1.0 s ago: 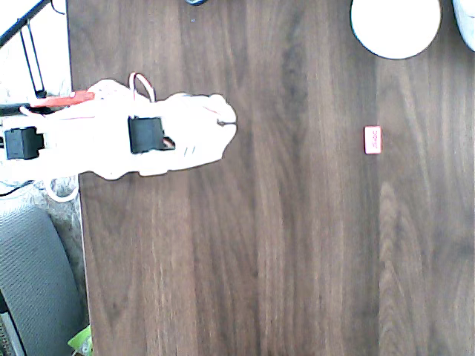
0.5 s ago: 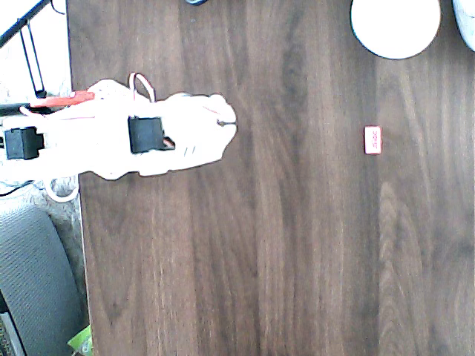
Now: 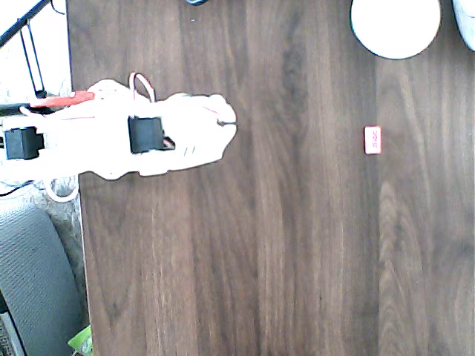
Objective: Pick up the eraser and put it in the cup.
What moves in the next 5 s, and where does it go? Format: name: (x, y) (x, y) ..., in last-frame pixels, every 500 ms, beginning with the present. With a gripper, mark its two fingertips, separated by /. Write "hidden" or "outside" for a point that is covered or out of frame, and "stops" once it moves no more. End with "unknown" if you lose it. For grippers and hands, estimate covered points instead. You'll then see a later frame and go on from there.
pink eraser: (373, 139) (373, 139) (373, 139) (373, 139) (373, 139) (373, 139) hidden hidden hidden (417, 79) hidden
white robot gripper: (235, 121)/(236, 126) (235, 121)/(236, 126) (263, 125)/(262, 132) (291, 130)/(287, 139) (315, 133)/(311, 148) (334, 133)/(332, 158) (354, 131)/(351, 159) (363, 128)/(362, 157) (373, 136)/(372, 156) (401, 101)/(402, 114) (407, 45)/(411, 55)

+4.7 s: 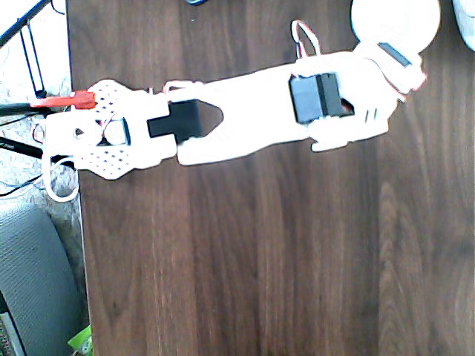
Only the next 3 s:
pink eraser: (417, 79) hidden hidden hidden (375, 22) stops
white robot gripper: (416, 74)/(419, 85) (401, 25)/(406, 35) (390, 2)/(397, 17) (400, 0)/(408, 18) (335, 62)/(339, 72) (257, 111)/(258, 120) (254, 132)/(253, 139)

